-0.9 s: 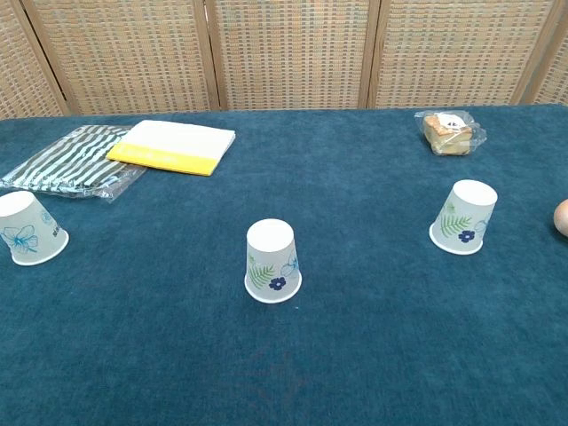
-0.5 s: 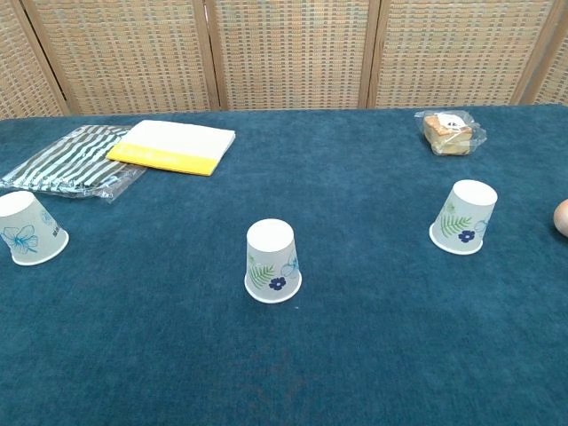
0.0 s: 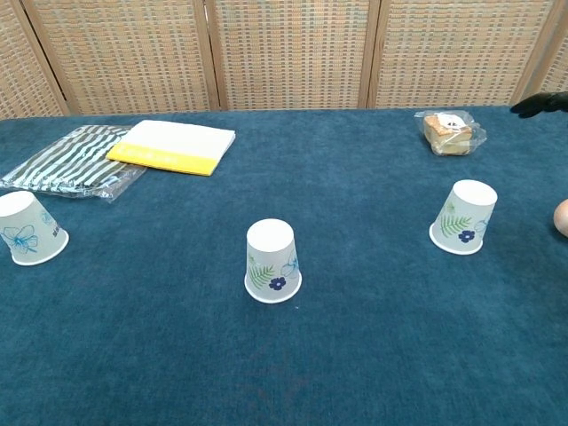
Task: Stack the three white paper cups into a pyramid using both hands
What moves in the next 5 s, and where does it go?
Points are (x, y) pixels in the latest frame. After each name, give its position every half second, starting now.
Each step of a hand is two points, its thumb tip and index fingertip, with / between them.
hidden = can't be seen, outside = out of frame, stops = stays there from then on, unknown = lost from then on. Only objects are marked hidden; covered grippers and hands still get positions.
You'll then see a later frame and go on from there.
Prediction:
white paper cup with fern print: (463, 217) (463, 217) (463, 210) (418, 165) (257, 145) (205, 209) (208, 244) (212, 256) stops
right robot hand: (566, 185)/(511, 110) (486, 231)/(430, 162) (466, 217)/(442, 189) (424, 170)/(400, 143) (258, 152)/(229, 124) (200, 219)/(174, 194) (205, 247)/(173, 220) (214, 250)/(177, 219) (287, 167)/(233, 120) (461, 73)/(417, 0) outside

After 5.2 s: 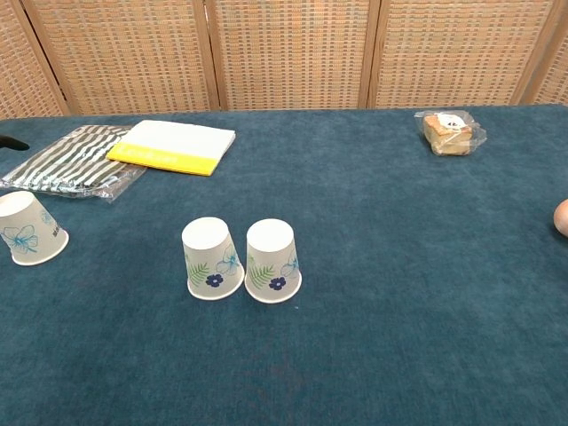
white paper cup with light blue flower: (29, 228) (30, 228) (34, 225) (52, 186) (179, 146) (252, 199) (243, 203) stops
left robot hand: (0, 226)/(27, 147) (8, 244)/(47, 169) (20, 226)/(48, 187) (37, 187)/(64, 146) (158, 146)/(201, 97) (236, 201)/(280, 154) (229, 207)/(271, 160) (219, 202)/(270, 136) (208, 195)/(271, 103) (27, 36)/(75, 0) outside

